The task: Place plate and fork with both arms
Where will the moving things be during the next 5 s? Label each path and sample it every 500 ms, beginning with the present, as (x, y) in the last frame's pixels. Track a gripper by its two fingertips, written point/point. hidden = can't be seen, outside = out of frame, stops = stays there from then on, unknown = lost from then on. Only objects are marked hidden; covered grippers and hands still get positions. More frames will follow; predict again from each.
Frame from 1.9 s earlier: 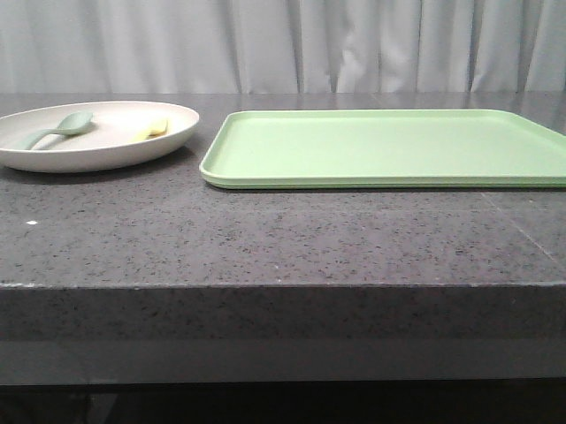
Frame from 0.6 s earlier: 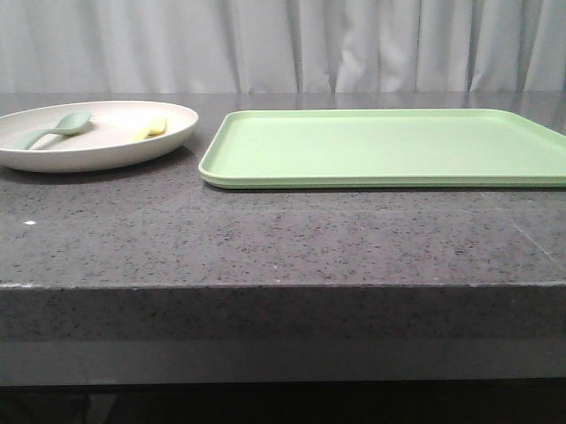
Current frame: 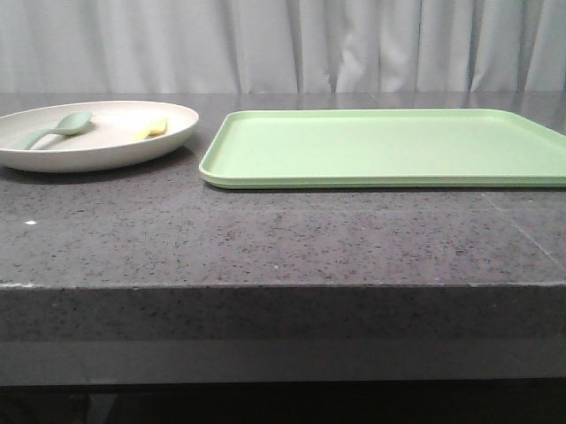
cream round plate: (93, 136) (93, 136) (93, 136) (93, 136) (93, 136) (93, 136) (93, 136) (93, 136) (94, 130) (97, 121) (186, 106)
yellow plastic fork: (150, 130) (150, 130) (150, 130) (150, 130) (150, 130) (150, 130) (150, 130) (150, 130) (148, 130) (145, 131) (233, 113)
pale green spoon: (57, 129) (57, 129) (57, 129) (57, 129) (57, 129) (57, 129) (57, 129) (57, 129) (61, 121) (69, 108) (156, 94)
robot's left gripper: outside outside outside outside outside outside outside outside/(1, 130) outside outside (58, 61)/(60, 59)

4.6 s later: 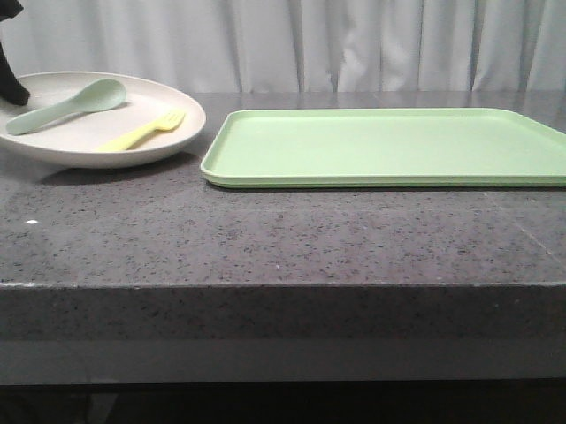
cream round plate: (97, 119) (210, 102) (324, 85) (405, 104) (419, 127) (422, 132) stops
yellow plastic fork: (144, 131) (257, 108) (370, 86) (447, 103) (458, 127) (459, 131) stops
pale green spoon: (71, 105) (179, 91) (288, 76) (368, 93) (375, 114) (373, 120) stops
robot's left gripper: (3, 100)/(6, 99) (80, 61)/(81, 60) (224, 70)/(226, 69) (308, 105)/(310, 104) (312, 124)/(315, 122) (301, 137)/(328, 123) (271, 7)/outside outside outside outside outside

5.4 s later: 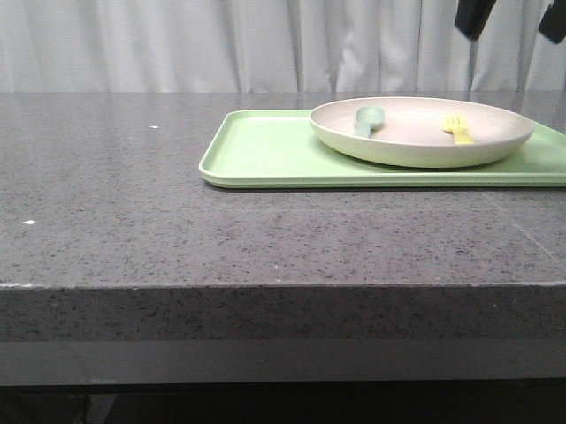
yellow plastic fork: (459, 132) (459, 132) (459, 132) (459, 132) (460, 131) (463, 129) (465, 126) (486, 37) hidden (546, 108) (549, 138)
robot's right gripper: (485, 18)/(555, 24) (433, 79)/(490, 84) (457, 116)/(488, 119) (454, 116)/(484, 120) (452, 126)/(482, 130) (458, 126)/(475, 128) (458, 118)/(474, 120) outside outside (556, 119)/outside (549, 139)/outside

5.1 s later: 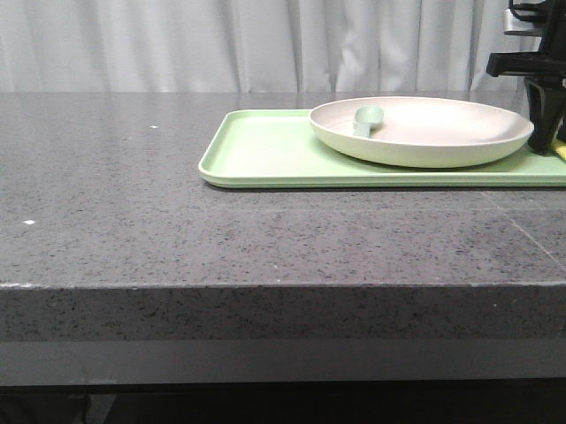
robot's right gripper: (545, 139)/outside (560, 52)/outside outside outside outside outside stops

